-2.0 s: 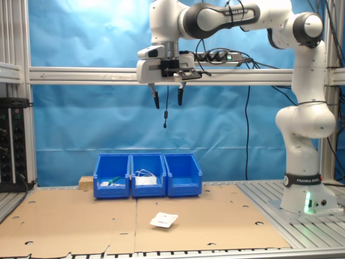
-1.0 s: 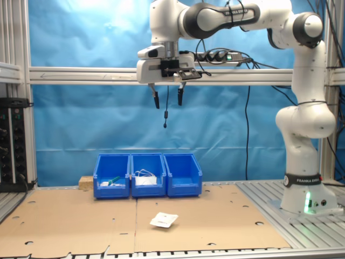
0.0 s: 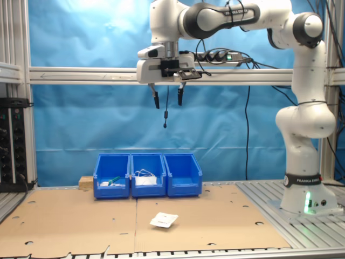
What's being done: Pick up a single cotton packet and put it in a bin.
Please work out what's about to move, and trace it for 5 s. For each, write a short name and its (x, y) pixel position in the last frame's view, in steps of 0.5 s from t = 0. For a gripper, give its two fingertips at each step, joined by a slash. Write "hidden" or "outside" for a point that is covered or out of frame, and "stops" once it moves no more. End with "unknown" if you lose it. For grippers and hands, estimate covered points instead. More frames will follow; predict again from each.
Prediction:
gripper: (158, 109)/(179, 106) (158, 109)/(179, 106) (158, 109)/(179, 106) (158, 109)/(179, 106) (158, 109)/(179, 106) (158, 109)/(180, 106) (158, 123)/(181, 121) (159, 148)/(182, 149) (153, 170)/(174, 172) (151, 192)/(170, 196) (158, 208)/(176, 213)

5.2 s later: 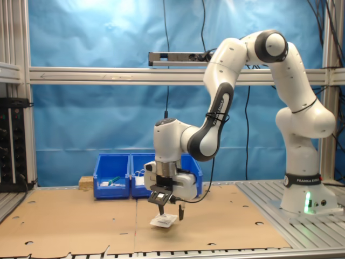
gripper: (163, 214)/(181, 219) (159, 217)/(176, 224) (157, 219)/(175, 226) (159, 223)/(177, 230) (159, 223)/(176, 230) (159, 223)/(176, 230) (159, 223)/(176, 230) (159, 223)/(176, 230) (159, 223)/(176, 230) (163, 225)/(172, 228) (165, 226)/(169, 227)

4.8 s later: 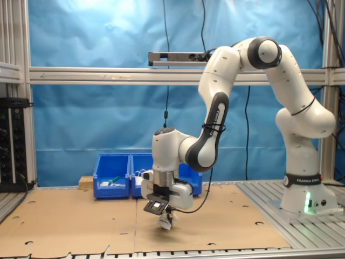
white cotton packet: (167, 221) (166, 218) (165, 214) (161, 188) (161, 159) (166, 150) (174, 147) (179, 144) stops
gripper: (165, 225)/(169, 227) (165, 226)/(169, 227) (164, 223)/(168, 224) (158, 197)/(162, 199) (158, 163)/(161, 164) (165, 155)/(168, 156) (173, 152)/(176, 152) (178, 149)/(181, 149) stops

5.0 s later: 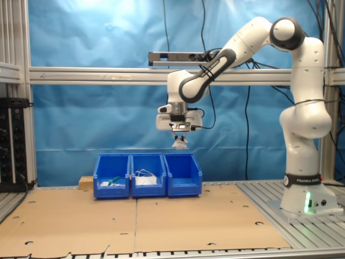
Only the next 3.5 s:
white cotton packet: (180, 143) (180, 149) (177, 184) stops
gripper: (179, 148)/(182, 148) (179, 148)/(182, 148) (173, 148)/(187, 148) stops

